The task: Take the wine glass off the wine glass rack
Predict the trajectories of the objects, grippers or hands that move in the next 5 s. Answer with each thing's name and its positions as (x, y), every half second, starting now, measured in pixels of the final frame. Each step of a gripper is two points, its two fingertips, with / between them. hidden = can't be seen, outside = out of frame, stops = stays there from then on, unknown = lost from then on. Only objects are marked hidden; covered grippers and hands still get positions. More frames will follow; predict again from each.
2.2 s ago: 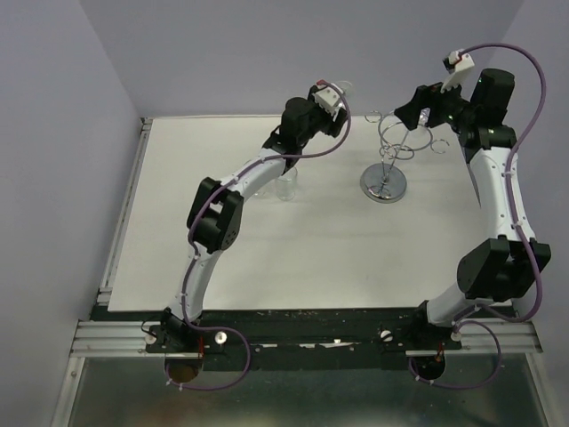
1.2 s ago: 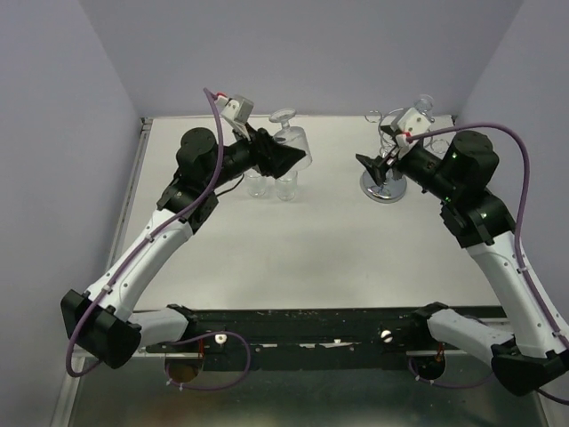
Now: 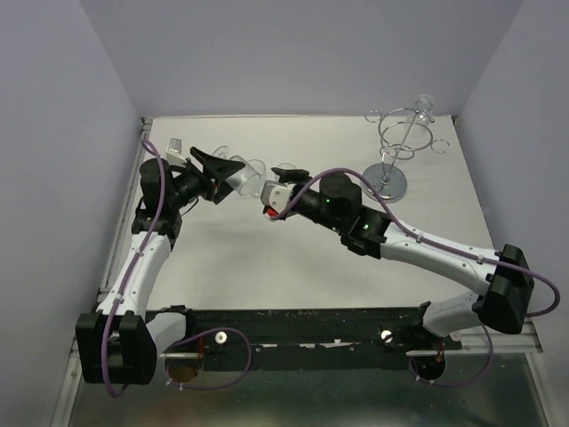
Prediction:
clear wine glass: (243, 173) (239, 172) (234, 171) (229, 170) (250, 170) (270, 183) (269, 199) (270, 208) stops
robot's left gripper: (240, 179)/(244, 163) (238, 177)/(241, 162) (231, 175)/(233, 159) (228, 176)/(228, 154) (207, 178)/(210, 155) (198, 181)/(202, 158) (194, 181)/(200, 159) (193, 181)/(199, 159) (193, 181)/(199, 159) (192, 184)/(199, 161) (190, 187)/(199, 166)
robot's right gripper: (264, 190)/(271, 169) (247, 178)/(255, 158) (234, 169)/(242, 152) (237, 159)/(237, 159) (261, 157)/(261, 157) (268, 173)/(268, 173) (271, 191)/(271, 191) (271, 203)/(271, 203) (272, 203)/(272, 202) (270, 203)/(270, 200) (270, 205)/(270, 197)

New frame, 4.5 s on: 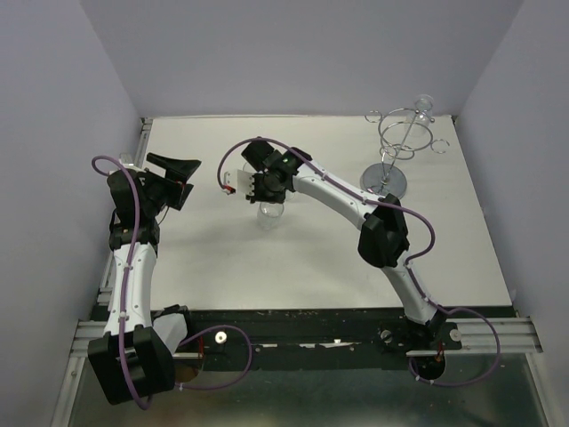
clear wine glass: (270, 212) (269, 212) (268, 212) (268, 212) (268, 212) (260, 208) (249, 202) stops
clear wine glass: (421, 117) (421, 117) (421, 117) (421, 117) hidden hidden hidden (421, 117) (418, 115) (410, 112) (419, 121)
robot's left gripper: (192, 184)/(199, 161) (190, 187)/(199, 166) (222, 188)/(245, 187) (239, 188)/(265, 197) (235, 195)/(261, 204) (229, 192)/(255, 201) (212, 179)/(239, 186) (215, 139)/(246, 146) (275, 142)/(297, 160) (300, 141)/(318, 162) (329, 122)/(346, 144)
robot's right gripper: (270, 203)/(270, 200) (270, 205)/(270, 196) (281, 181)/(290, 149) (363, 167)/(385, 138) (383, 167)/(408, 140) (385, 166)/(411, 140) (393, 162)/(421, 138) (450, 135)/(487, 127) (446, 141)/(471, 138) (438, 137)/(459, 133) (431, 150)/(451, 149)

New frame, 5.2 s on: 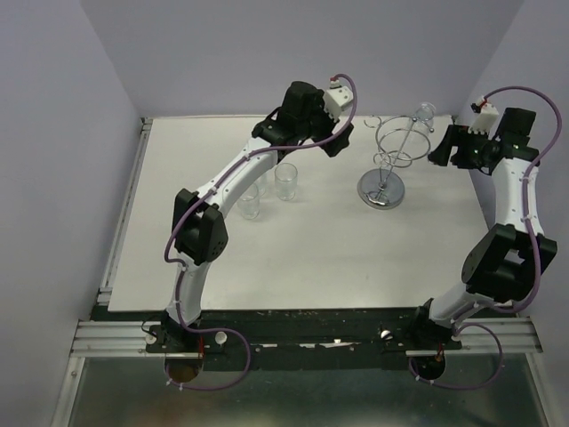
clear wine glass: (422, 124) (429, 134) stops
robot's left gripper: (331, 122)/(348, 144) (347, 123)/(363, 145) (348, 127)/(364, 149) (345, 126)/(360, 148) (333, 123)/(349, 144) (330, 115)/(347, 138) (327, 118)/(344, 140) (327, 122)/(343, 144) stops
robot's right gripper: (428, 158)/(449, 159) (421, 163)/(447, 171) (422, 157)/(448, 167) (440, 130)/(466, 135) (445, 138)/(464, 125) (441, 148)/(458, 130) (430, 149)/(445, 129) (420, 147)/(434, 128) (421, 144)/(431, 129) (418, 148)/(431, 130) (418, 143)/(428, 128)

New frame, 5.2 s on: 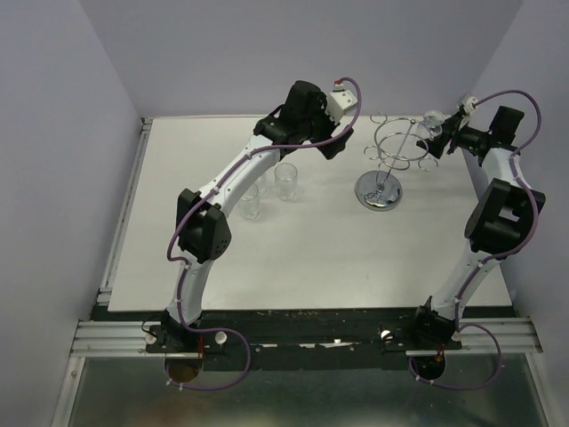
clear wine glass: (429, 130) (436, 123) (447, 118) (465, 106) (413, 125) (355, 180) (352, 191) (352, 198) (318, 232) (303, 235) (304, 219)
robot's left gripper: (327, 125)/(344, 148) (327, 127)/(344, 149) (326, 129)/(343, 151) (323, 124)/(339, 148) (320, 121)/(333, 156) (341, 147)/(344, 172) (346, 167)/(345, 178) (344, 179)/(344, 179) (303, 210)/(303, 210) (285, 224)/(285, 224) (292, 217)/(292, 217)
robot's right gripper: (418, 142)/(428, 128) (422, 134)/(435, 121) (431, 132)/(448, 123) (450, 116)/(474, 107) (395, 142)/(413, 123) (345, 199)/(350, 178) (340, 211)/(344, 189) (341, 219)/(347, 190) (348, 205)/(362, 172) (345, 235)/(348, 200) (321, 242)/(317, 208)

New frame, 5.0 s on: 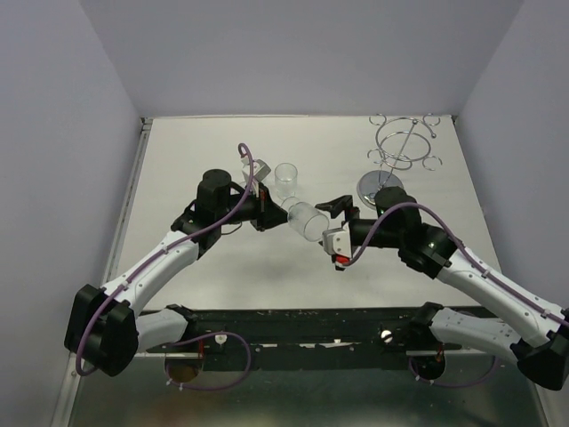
clear wine glass: (304, 219) (303, 218) (305, 221) (314, 227) (303, 213) (287, 206) (282, 208) stops
robot's left gripper: (292, 217)/(292, 217) (292, 217)/(292, 217) (278, 210)/(293, 221) (263, 198)/(281, 212) (221, 179)/(244, 187) (208, 193)/(233, 198) (207, 196)/(232, 201) (205, 197)/(230, 200) (206, 197)/(230, 199) (205, 192)/(230, 195) (184, 184)/(212, 181)
robot's right gripper: (319, 241)/(315, 207) (305, 236)/(303, 208) (306, 239)/(304, 211) (310, 239)/(312, 211) (299, 223)/(305, 198) (279, 215)/(285, 194) (273, 215)/(281, 195) (272, 213)/(280, 194) (271, 213)/(279, 193) (270, 203)/(281, 177) (313, 161)/(340, 138)

